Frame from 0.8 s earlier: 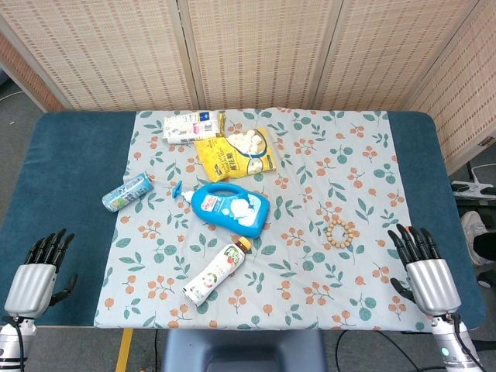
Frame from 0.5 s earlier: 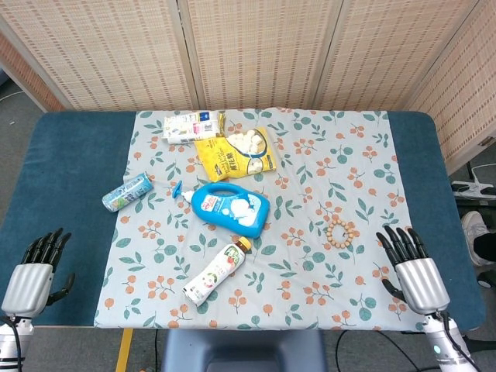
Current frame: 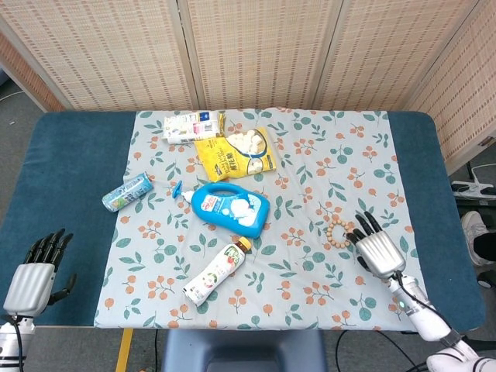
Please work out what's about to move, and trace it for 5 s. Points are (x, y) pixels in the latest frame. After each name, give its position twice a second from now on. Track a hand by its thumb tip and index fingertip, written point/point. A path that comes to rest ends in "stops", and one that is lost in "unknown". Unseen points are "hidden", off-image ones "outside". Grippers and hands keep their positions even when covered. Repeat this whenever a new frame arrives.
wooden bead bracelet: (339, 233) (340, 233) (338, 235) (321, 238) (309, 229) (302, 233) (289, 247) (286, 253) (290, 254) stops
right robot hand: (358, 257)/(347, 236) (345, 252)/(337, 235) (338, 249)/(332, 235) (325, 241)/(323, 232) (312, 228)/(306, 228) (301, 231)/(291, 239) (290, 243)/(279, 255) (287, 249)/(276, 261) (291, 251)/(279, 259) (293, 252)/(281, 258) (285, 253)/(273, 257)

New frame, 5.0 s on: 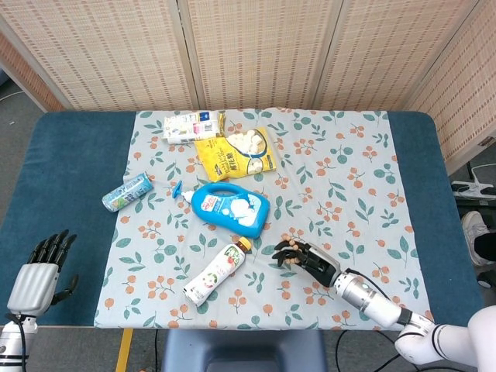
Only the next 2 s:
wooden bead bracelet: (291, 251) (288, 254) (305, 236) (336, 227) (346, 230)
right robot hand: (285, 253)/(273, 257) (281, 257)/(270, 260) (310, 247)/(294, 251) (337, 241)/(329, 238) (346, 255)/(338, 236)

